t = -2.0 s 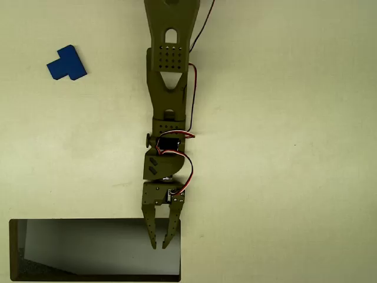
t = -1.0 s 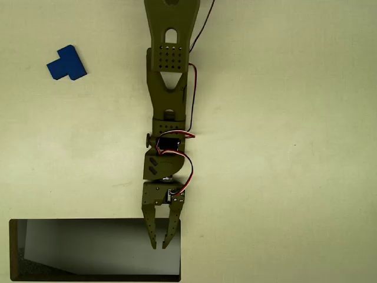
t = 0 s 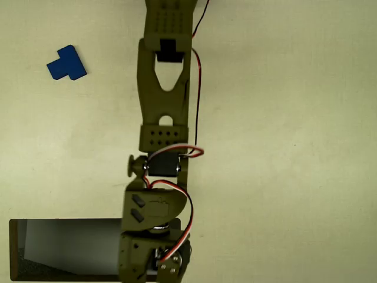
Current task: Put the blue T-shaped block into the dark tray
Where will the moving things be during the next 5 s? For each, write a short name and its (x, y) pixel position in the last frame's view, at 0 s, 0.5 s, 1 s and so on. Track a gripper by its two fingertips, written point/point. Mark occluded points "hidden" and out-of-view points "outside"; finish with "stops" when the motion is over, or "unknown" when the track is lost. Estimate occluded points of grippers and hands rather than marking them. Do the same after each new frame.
blue T-shaped block: (68, 63) (68, 63) (68, 63) (68, 63) (68, 63) (69, 66) (76, 87) (92, 130) (103, 165) (106, 180) (125, 193)
olive green robot gripper: outside (141, 170)/(146, 170) (117, 120)/(123, 120) (83, 65)/(89, 63) (69, 21)/(74, 18) (59, 44)/(64, 42) (66, 73)/(71, 70) (86, 115)/(91, 113) (96, 150)/(101, 149) (86, 173)/(91, 171) (106, 186)/(111, 185)

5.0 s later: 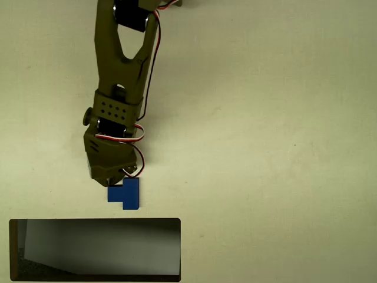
blue T-shaped block: (125, 193) (131, 197) (131, 198) (131, 206) (130, 217) hidden hidden hidden hidden hidden hidden
olive green robot gripper: (106, 186)/(111, 185) (119, 186)/(124, 185) (131, 182)/(135, 181) (131, 190)/(136, 189) (128, 201)/(134, 200) (139, 223)/(145, 222) (154, 248)/(159, 247) (161, 251)/(166, 249) (167, 249)/(172, 248) stops

